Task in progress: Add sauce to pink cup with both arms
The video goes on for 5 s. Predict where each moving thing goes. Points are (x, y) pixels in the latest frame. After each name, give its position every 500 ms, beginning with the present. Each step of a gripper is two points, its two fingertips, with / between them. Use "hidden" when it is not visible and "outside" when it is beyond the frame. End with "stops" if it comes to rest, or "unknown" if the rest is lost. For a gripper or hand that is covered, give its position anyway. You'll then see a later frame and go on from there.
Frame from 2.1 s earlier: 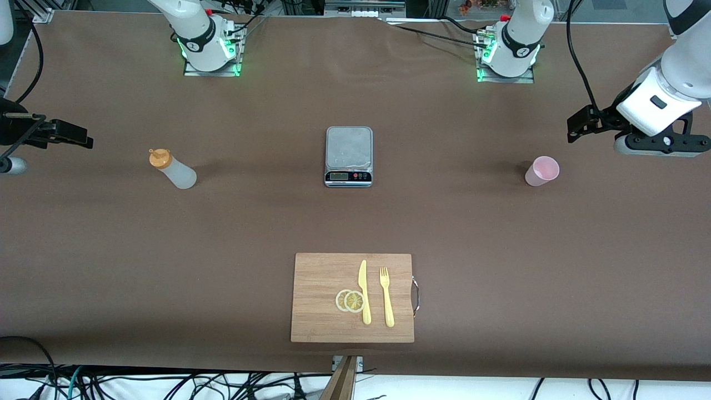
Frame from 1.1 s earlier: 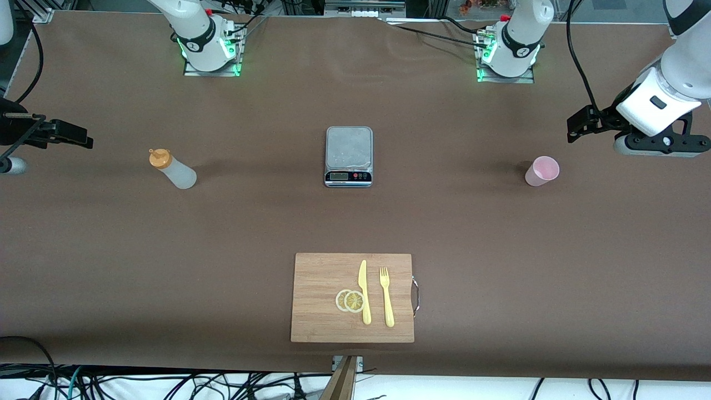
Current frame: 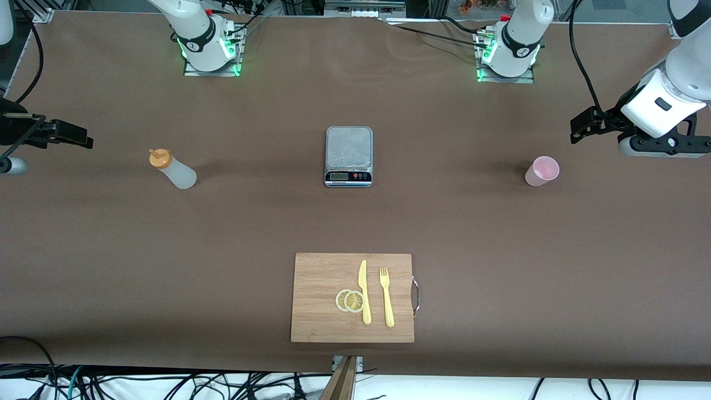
pink cup: (542, 171) (542, 171) (542, 171) (542, 171) (542, 171) (542, 171) (538, 170) (531, 169) (524, 167) (427, 152) (361, 143)
robot's left gripper: (574, 139)/(617, 141) (571, 138)/(614, 140) (569, 127)/(609, 134) (558, 142)/(593, 149) (550, 148)/(581, 156) (544, 165)/(573, 172) (548, 170)/(562, 174) (556, 173)/(557, 173) (542, 169)/(543, 169) (444, 153)/(445, 153) (365, 137)/(366, 137)
robot's right gripper: (47, 144)/(89, 144) (47, 145)/(89, 145) (47, 145)/(89, 145) (47, 145)/(89, 145) (47, 145)/(89, 145) (47, 145)/(89, 145) (46, 145)/(88, 145) (46, 144)/(87, 145) (44, 144)/(86, 145) (45, 145)/(87, 146) (59, 157)/(99, 157)

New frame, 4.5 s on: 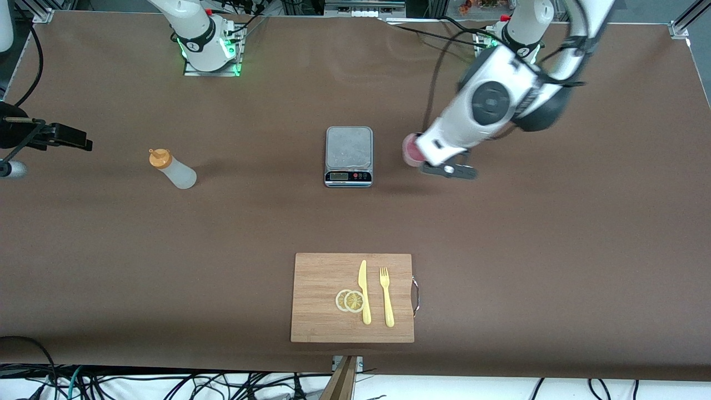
pink cup: (417, 150) (355, 142) hidden (355, 144) stops
robot's left gripper: (431, 150)/(433, 150) (364, 138)/(366, 138) (361, 142)/(368, 142) (353, 145)/(381, 143) (396, 141)/(432, 136) (495, 151)/(537, 154) (556, 149)/(600, 154) (573, 137)/(616, 136) stops
robot's right gripper: (47, 146)/(88, 147) (59, 157)/(99, 157) (55, 156)/(96, 157) (48, 157)/(88, 154) (40, 165)/(72, 144) (93, 180)/(99, 149) (127, 188)/(124, 158) (140, 180)/(134, 150) (154, 179)/(149, 151) (160, 180)/(156, 152) (166, 181)/(163, 153)

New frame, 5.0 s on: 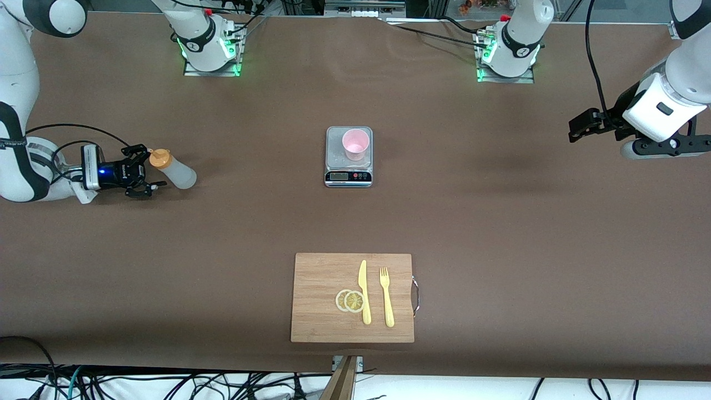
sauce bottle with orange cap: (174, 169) (175, 170) (178, 172) (177, 172) (179, 177) (189, 186) (208, 189) (239, 182) (271, 173) (290, 166) (299, 161)
robot's right gripper: (166, 181)/(163, 153) (183, 181)/(178, 153) (191, 173)/(188, 159) (191, 170)/(189, 163) (194, 176)/(193, 169) (208, 188)/(207, 181) (221, 186)/(220, 179) (255, 179)/(255, 171) (283, 168)/(282, 161) (306, 161)/(305, 153) (310, 157)/(309, 150)

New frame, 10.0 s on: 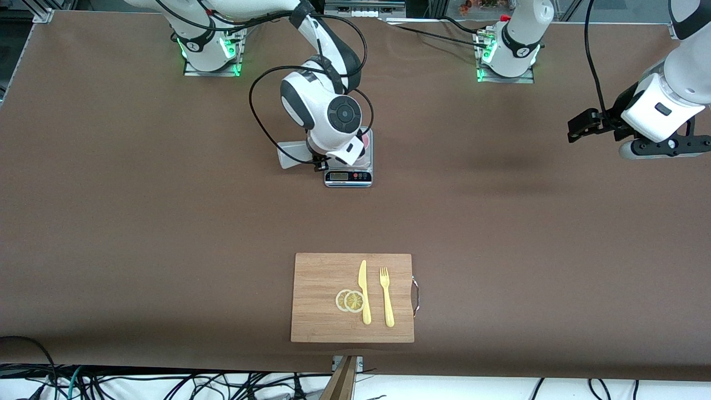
sauce bottle with orange cap: (317, 149) (317, 149) (319, 149) (321, 149) (318, 152) (314, 155) (290, 168) (249, 186) (214, 186) (185, 180) (184, 174)
robot's right gripper: (312, 157)/(310, 150) (313, 157)/(311, 150) (316, 158)/(314, 151) (318, 158)/(316, 151) (316, 159)/(314, 153) (316, 161)/(314, 154) (300, 175)/(298, 168) (262, 190)/(260, 183) (227, 193)/(225, 186) (202, 181)/(199, 175) (200, 168)/(198, 162)

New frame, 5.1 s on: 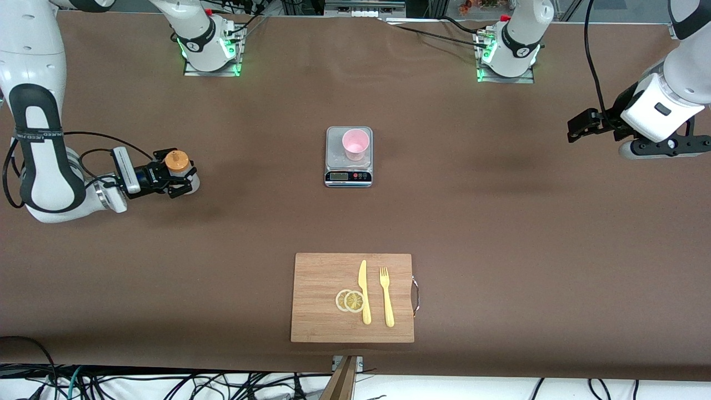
robot's right gripper: (201, 168)/(198, 161) (199, 161)/(197, 154) (203, 160)/(201, 153) (203, 162)/(202, 156) (204, 168)/(199, 153) (199, 177)/(192, 150) (177, 179)/(172, 151) (132, 187)/(129, 157) (89, 205)/(91, 172) (86, 227)/(100, 197) (74, 209)/(105, 183)

